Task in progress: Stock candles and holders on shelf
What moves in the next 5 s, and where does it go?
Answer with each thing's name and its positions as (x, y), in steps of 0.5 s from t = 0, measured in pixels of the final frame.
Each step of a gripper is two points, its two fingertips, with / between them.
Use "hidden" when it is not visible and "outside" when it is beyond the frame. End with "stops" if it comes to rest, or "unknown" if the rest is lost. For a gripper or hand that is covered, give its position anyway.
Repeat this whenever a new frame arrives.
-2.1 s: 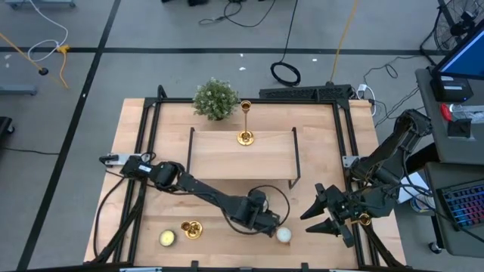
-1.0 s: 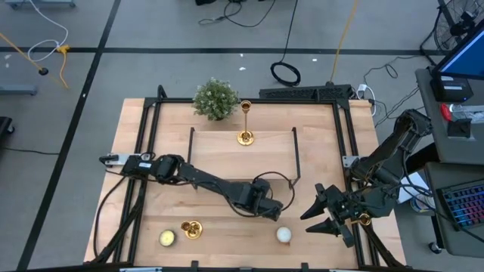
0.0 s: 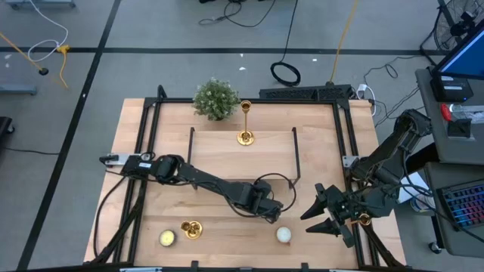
white candle in glass jar: hidden hidden hidden hidden hidden hidden (254, 224) (253, 227) hidden (250, 233) (250, 233)
robot's left gripper: (261, 203)/(261, 203) (261, 202)/(261, 202) (261, 202)/(261, 202) (260, 202)/(260, 202) (258, 208)/(258, 208) (253, 223)/(253, 223) (247, 237)/(247, 237) (254, 228)/(254, 228) (272, 255)/(272, 256) (240, 241)/(235, 255) (243, 223)/(243, 247)
robot's right gripper: (306, 231)/(302, 220) (306, 231)/(302, 220) (306, 231)/(301, 220) (306, 231)/(302, 220) (307, 231)/(302, 220) (307, 231)/(302, 220) (307, 231)/(302, 220) (306, 231)/(302, 220) (306, 231)/(301, 219) (300, 218)/(298, 208) (289, 222)/(287, 212)

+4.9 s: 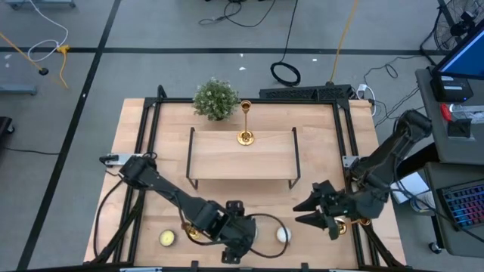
robot's left gripper: (245, 222)/(244, 247) (232, 228)/(235, 248) (224, 225)/(231, 246) (215, 224)/(224, 244) stops
robot's right gripper: (294, 219)/(292, 210) (275, 227)/(273, 215) (260, 240)/(258, 225) (257, 241)/(256, 227) (253, 238)/(254, 224) (251, 235)/(250, 220) (250, 241)/(249, 224) (250, 242)/(250, 225) (249, 241)/(250, 224) stops

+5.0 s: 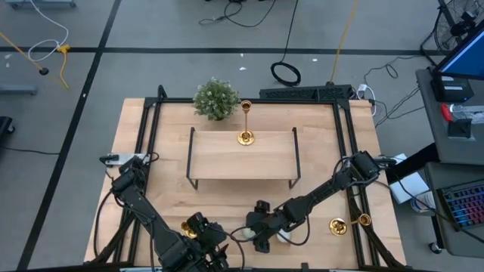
white candle in glass jar: (250, 233) (250, 233) (250, 233) (250, 233) (250, 227) (248, 222) (249, 213) (250, 200) (251, 187) (254, 170) (261, 167)
robot's left gripper: (216, 225)/(226, 244) (216, 225)/(226, 244) (216, 225)/(226, 244) (216, 225)/(226, 244) (217, 225)/(227, 243) (217, 224)/(227, 242) (216, 223)/(226, 241) (216, 222)/(228, 240) (214, 209)/(228, 224) (214, 200)/(229, 213) (220, 186)/(232, 201)
robot's right gripper: (249, 239)/(251, 221) (248, 241)/(250, 223) (248, 238)/(250, 224) (249, 239)/(252, 224) (246, 235)/(248, 220) (247, 230)/(249, 215) (246, 224)/(248, 208) (245, 208)/(247, 193) (244, 196)/(246, 182) (252, 175)/(254, 161) (257, 175)/(260, 160)

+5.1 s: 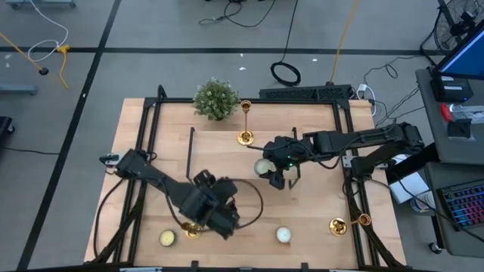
white candle in glass jar: (263, 168) (264, 165) (259, 165) (255, 165) (254, 166) stops
robot's left gripper: (220, 181)/(231, 198) (208, 124)/(226, 133) (211, 134)/(221, 144) (209, 158)/(214, 163) stops
robot's right gripper: (260, 175)/(263, 161) (260, 173)/(263, 158) (255, 171)/(257, 157) (251, 174)/(253, 160) stops

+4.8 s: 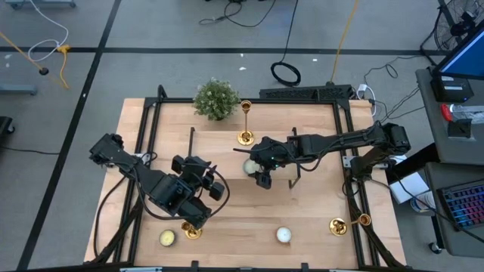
robot's right gripper: (248, 174)/(251, 159) (248, 175)/(252, 159) (248, 175)/(251, 158) (243, 173)/(246, 156) (239, 166)/(241, 150) (256, 174)/(256, 166) (265, 164)/(265, 164) (265, 167)/(265, 167) (261, 166)/(261, 166) (258, 171)/(258, 171) (262, 165)/(262, 165)

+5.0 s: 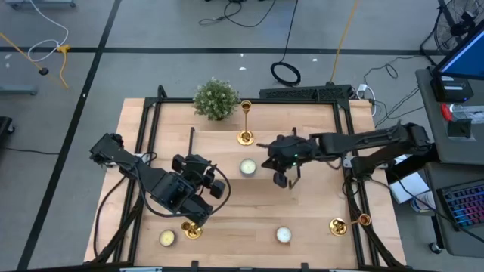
robot's left gripper: (211, 161)/(216, 164) (211, 161)/(216, 164) (221, 183)/(224, 188) (220, 188)/(223, 193) (219, 189)/(222, 195) (219, 190)/(221, 195) (219, 189)/(222, 194) (222, 186)/(226, 190) (241, 179)/(245, 182) (245, 179)/(249, 182) (246, 179)/(250, 182)
robot's right gripper: (262, 165)/(262, 165) (266, 152)/(266, 152) (271, 161)/(271, 161) (284, 179)/(284, 179) (326, 178)/(326, 178) (354, 193)/(354, 193) (348, 169)/(348, 169) (339, 140)/(339, 140) (355, 171)/(355, 171) (368, 182)/(368, 182) (361, 181)/(361, 181)

